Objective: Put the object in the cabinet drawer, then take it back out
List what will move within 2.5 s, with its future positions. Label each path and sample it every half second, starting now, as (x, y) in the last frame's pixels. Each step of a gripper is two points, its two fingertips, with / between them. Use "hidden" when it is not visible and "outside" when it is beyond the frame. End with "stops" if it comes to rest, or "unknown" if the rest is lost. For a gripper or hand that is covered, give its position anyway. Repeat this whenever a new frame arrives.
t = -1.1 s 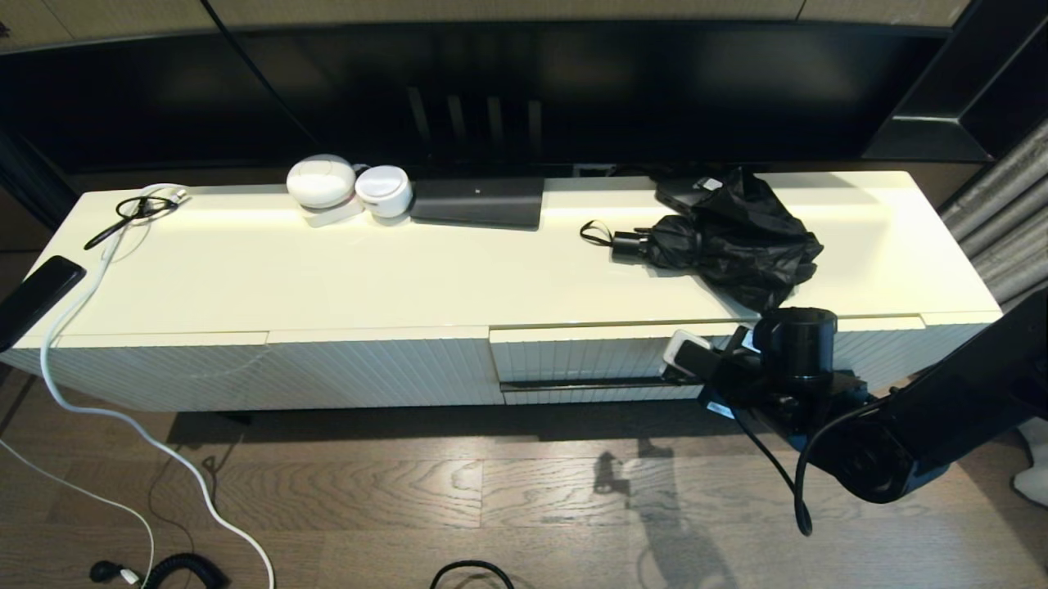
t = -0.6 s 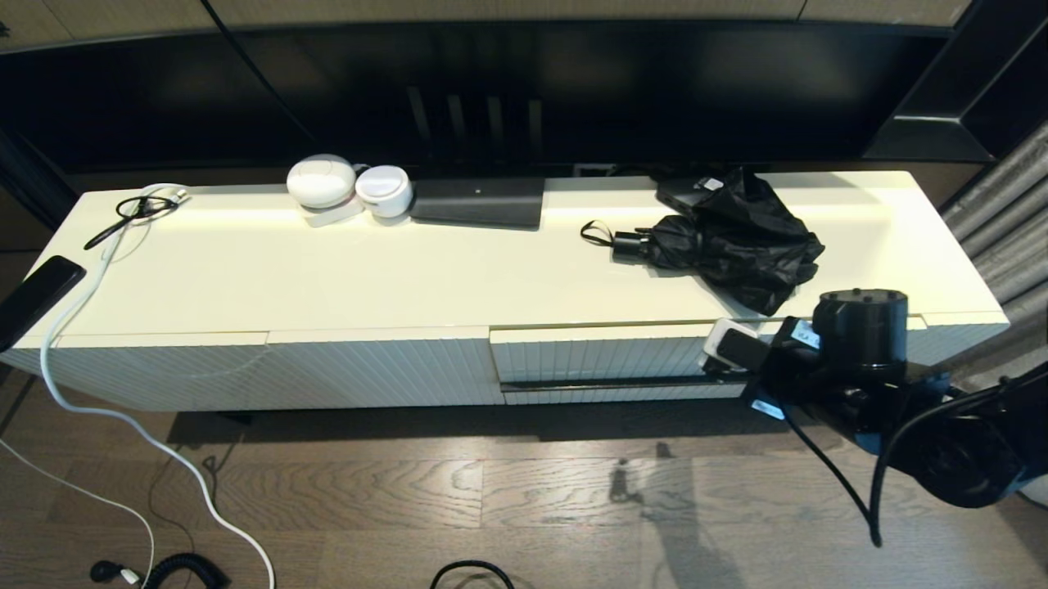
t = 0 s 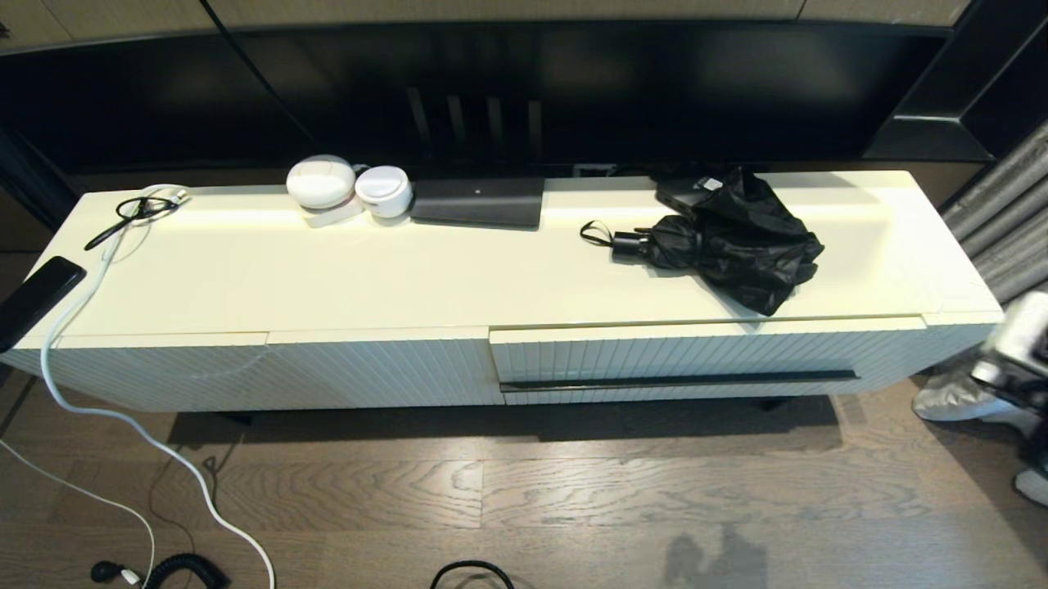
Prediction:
robot's right gripper: (974, 378)/(976, 376) (882, 420)/(884, 418) outside outside outside outside

